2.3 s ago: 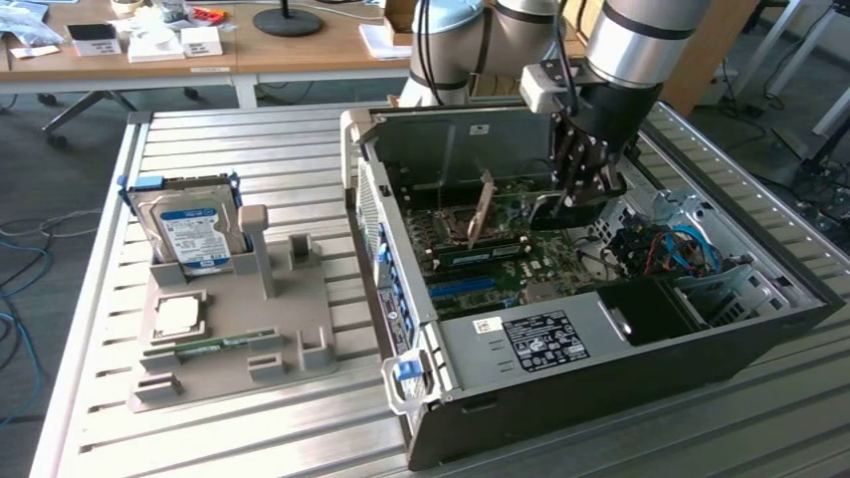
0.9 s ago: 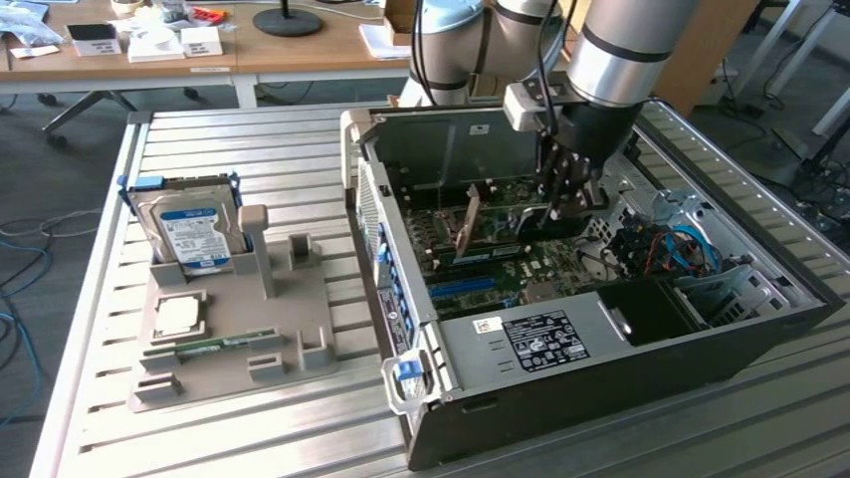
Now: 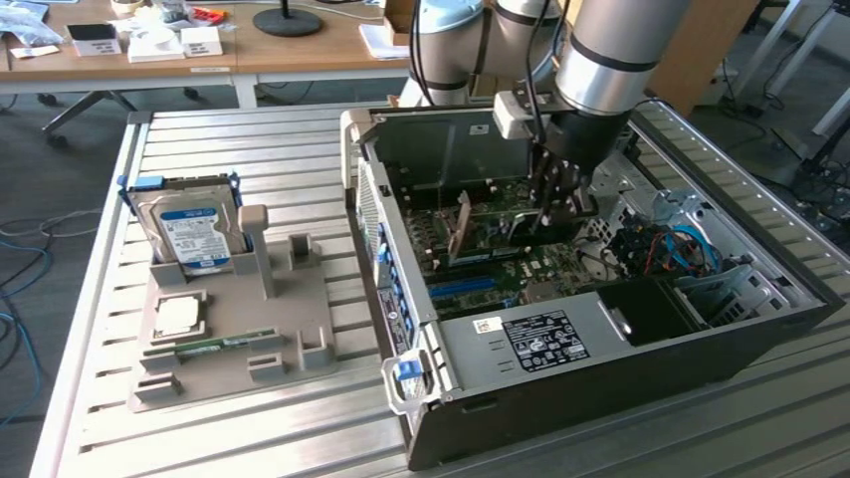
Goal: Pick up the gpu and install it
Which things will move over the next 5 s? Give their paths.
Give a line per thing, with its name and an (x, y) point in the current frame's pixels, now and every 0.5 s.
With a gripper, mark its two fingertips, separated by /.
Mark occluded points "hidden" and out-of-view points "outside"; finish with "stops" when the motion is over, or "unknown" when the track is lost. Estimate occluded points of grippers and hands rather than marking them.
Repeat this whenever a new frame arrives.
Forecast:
graphics card: (517, 228) (512, 232) (507, 235) (503, 239) (499, 242) (495, 245) (492, 248) (489, 250) (487, 250) (483, 252) (480, 253)
gripper: (535, 222)/(540, 232) (530, 226)/(535, 236) (523, 229)/(527, 239) (519, 233)/(524, 243) (516, 234)/(520, 244) (513, 237)/(517, 248) (512, 240)/(516, 251) (506, 242)/(511, 253) (506, 242)/(510, 253) (501, 243)/(506, 254) (497, 246)/(501, 257)

